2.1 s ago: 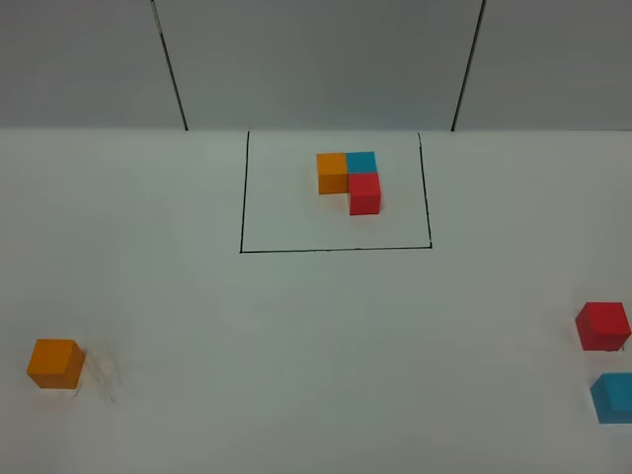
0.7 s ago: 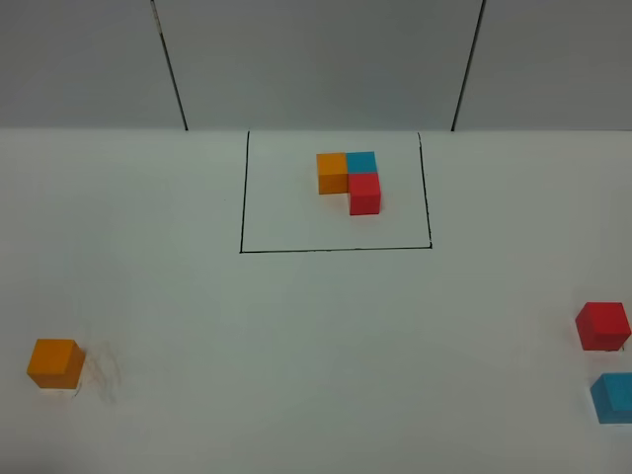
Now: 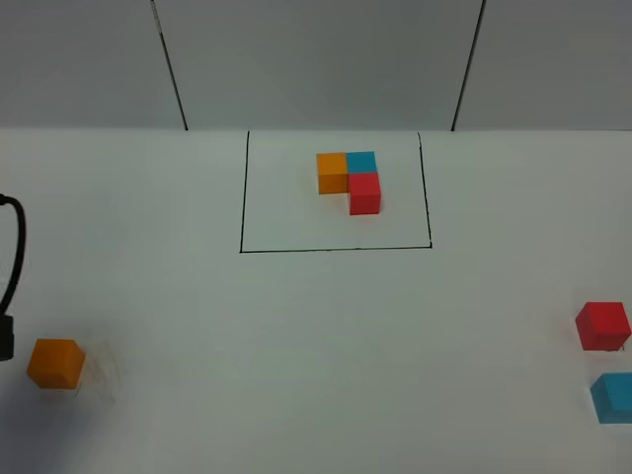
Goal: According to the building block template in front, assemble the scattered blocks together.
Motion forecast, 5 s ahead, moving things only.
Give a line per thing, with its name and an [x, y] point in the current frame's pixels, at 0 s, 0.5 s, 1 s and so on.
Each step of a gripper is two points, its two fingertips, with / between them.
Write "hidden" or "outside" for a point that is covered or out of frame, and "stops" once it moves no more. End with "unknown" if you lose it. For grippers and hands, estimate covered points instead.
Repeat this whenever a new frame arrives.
orange cube: [56, 363] [56, 363] [56, 363] [56, 363] [56, 363] [57, 362] [65, 352] [144, 328] [223, 305] [285, 295] [308, 304]
left gripper: [2, 357]/[0, 348] [27, 354]/[16, 340] [50, 352]/[32, 334] [64, 360]/[48, 339] [73, 362]/[49, 345] [74, 367]/[47, 352] [76, 357]/[57, 344] [151, 339]/[141, 321] [226, 320]/[225, 299] [284, 317]/[289, 291] [305, 330]/[312, 301]

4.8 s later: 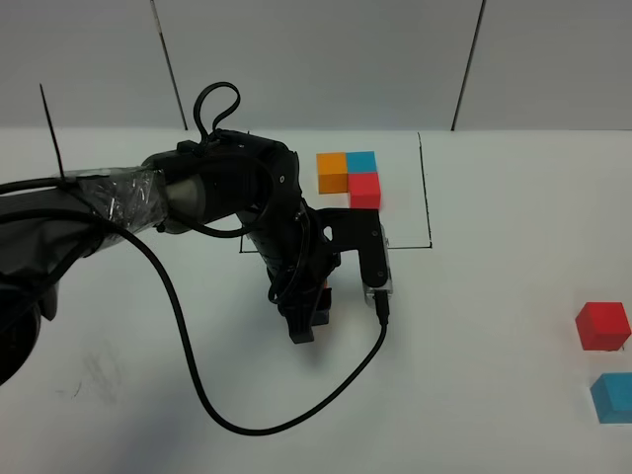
left gripper: [305, 327]/[312, 299] [305, 336]/[312, 305] [304, 336]/[310, 304] [305, 343]/[314, 303] [265, 261]/[255, 233] [192, 144]/[152, 137] outside outside outside outside outside

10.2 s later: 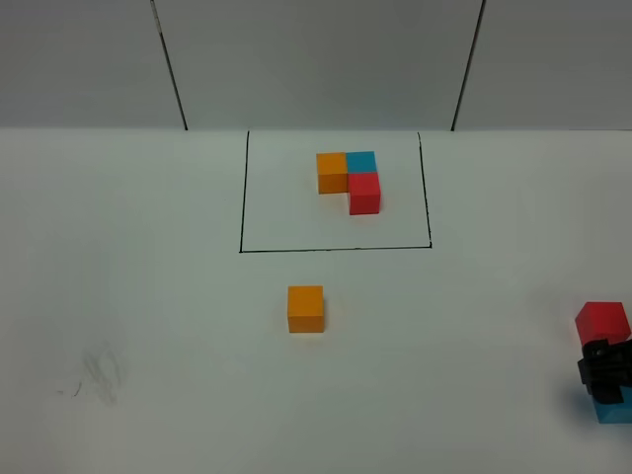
blue cube: [618, 398] [618, 398] [617, 398] [606, 396] [561, 375] [464, 329] [399, 305] [362, 298] [347, 297] [339, 297] [339, 305]
right gripper: [603, 399]/[630, 395] [585, 406]/[630, 401] [584, 410]/[630, 404] [592, 405]/[625, 398] [548, 388]/[579, 367] [457, 349]/[474, 320] [401, 327]/[402, 295] [368, 321]/[363, 289] [354, 320]/[348, 288] [348, 320]/[340, 288] [348, 328]/[341, 296]

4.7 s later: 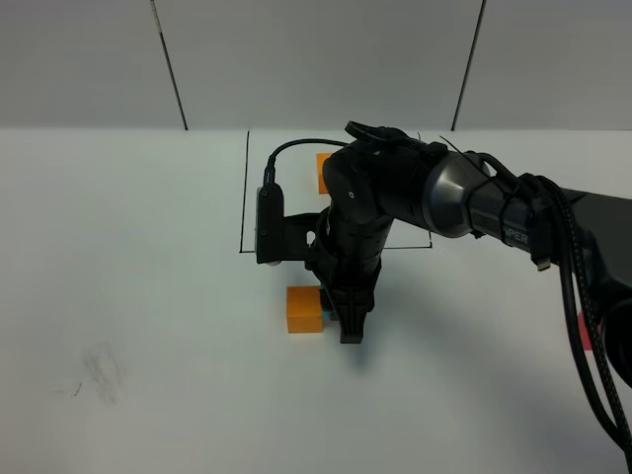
blue cube: [339, 300] [339, 309] [344, 308] [346, 309] stops
right gripper: [348, 323]/[341, 291] [348, 332]/[341, 300] [355, 332]/[344, 299] [358, 332]/[346, 299] [361, 341]/[350, 297] [361, 311]/[368, 283] [432, 267]/[474, 229] [555, 290]/[622, 273] [581, 297]/[630, 288] [577, 316]/[630, 308] [571, 331]/[630, 323]

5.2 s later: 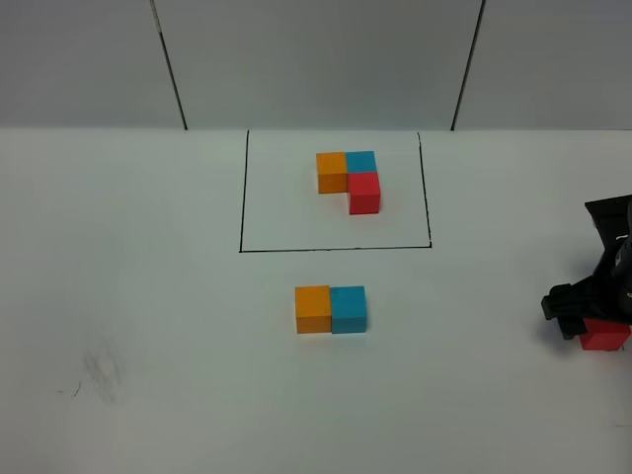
red cube: [603, 326] [602, 326] [606, 310] [581, 298] [515, 328] hidden hidden [352, 383] [349, 375] [351, 363] [351, 355]
right gripper: [572, 334]/[630, 327] [572, 338]/[629, 329] [589, 319]/[626, 314] [563, 307]/[603, 308] [456, 363]/[509, 369] [374, 406]/[426, 411] [353, 399]/[407, 401] [332, 393]/[388, 391] [320, 382]/[377, 378] [323, 370]/[378, 366] [323, 363]/[377, 357]

